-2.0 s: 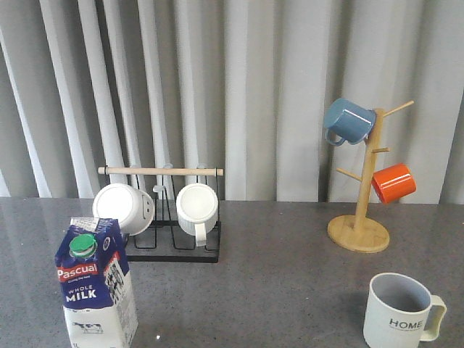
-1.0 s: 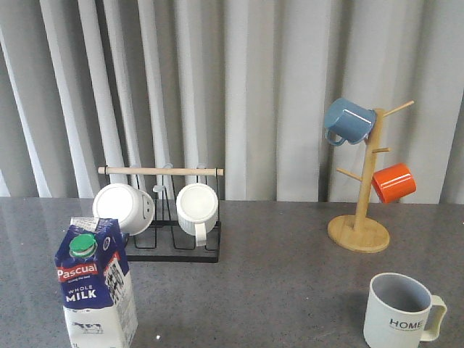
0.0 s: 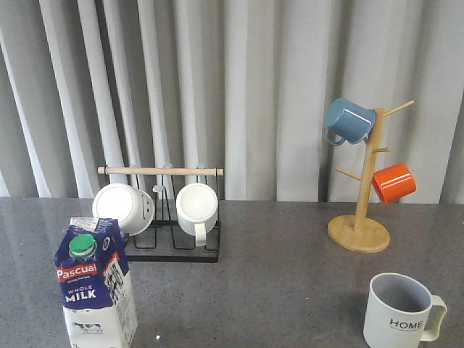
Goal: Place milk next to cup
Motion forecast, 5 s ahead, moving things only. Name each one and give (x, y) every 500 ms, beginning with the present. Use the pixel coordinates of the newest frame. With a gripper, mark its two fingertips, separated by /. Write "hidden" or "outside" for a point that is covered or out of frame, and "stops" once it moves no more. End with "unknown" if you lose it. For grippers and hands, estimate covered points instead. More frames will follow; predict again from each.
white HOME mug: (401, 312) (401, 312) (401, 312) (401, 312) (401, 312) (401, 312) (401, 312) (388, 310) (338, 309) (288, 312) (289, 314)
robot's right gripper: outside outside outside (442, 324)/outside (455, 325)/outside (450, 327)/outside (439, 335)/outside (427, 307)/(447, 306) (355, 280)/(356, 280) (315, 297)/(316, 297) (312, 312)/(325, 310)

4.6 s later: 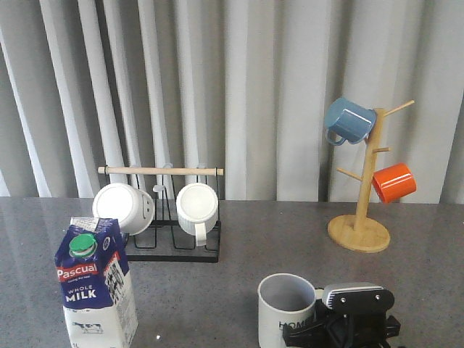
blue and white milk carton: (97, 286) (97, 286) (97, 286) (97, 286) (97, 286) (97, 286) (97, 286) (97, 286) (97, 286) (97, 286) (111, 283)
robot's left gripper: outside outside outside outside outside outside outside outside/(51, 214) (66, 229)/(112, 231) (81, 252)/(120, 252) (93, 256)/(114, 256)
robot's right gripper: (316, 296)/(316, 296) (310, 313)/(326, 311) (321, 333)/(344, 328) (377, 303)/(403, 296) outside outside stops

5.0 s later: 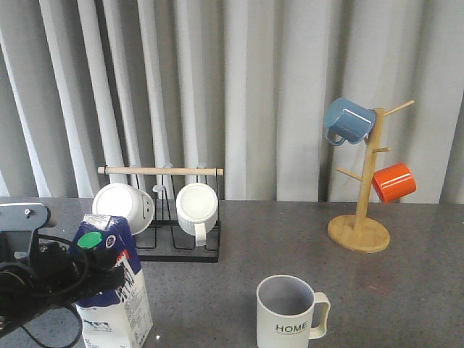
blue and white milk carton: (111, 283) (115, 268) (145, 227) (211, 271) (221, 288) (221, 290) (218, 292) stops
robot's left gripper: (93, 256)/(114, 256) (92, 251)/(113, 251) (99, 205)/(125, 200) (198, 245)/(224, 243) (210, 262)/(235, 262) (208, 267)/(233, 267) (207, 267)/(232, 267) (207, 267)/(232, 267) (185, 273)/(237, 271) (180, 236)/(229, 231) (182, 133)/(182, 133)

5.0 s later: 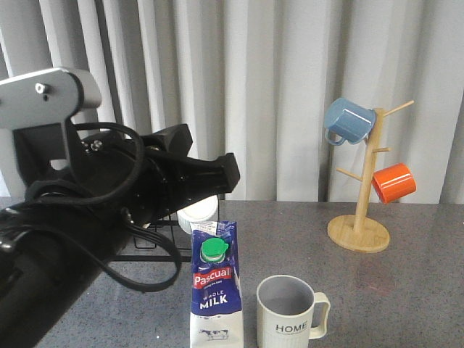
robot's left gripper: (182, 134)/(182, 134) (322, 122)/(322, 122) (124, 275)/(124, 275) outside outside stops

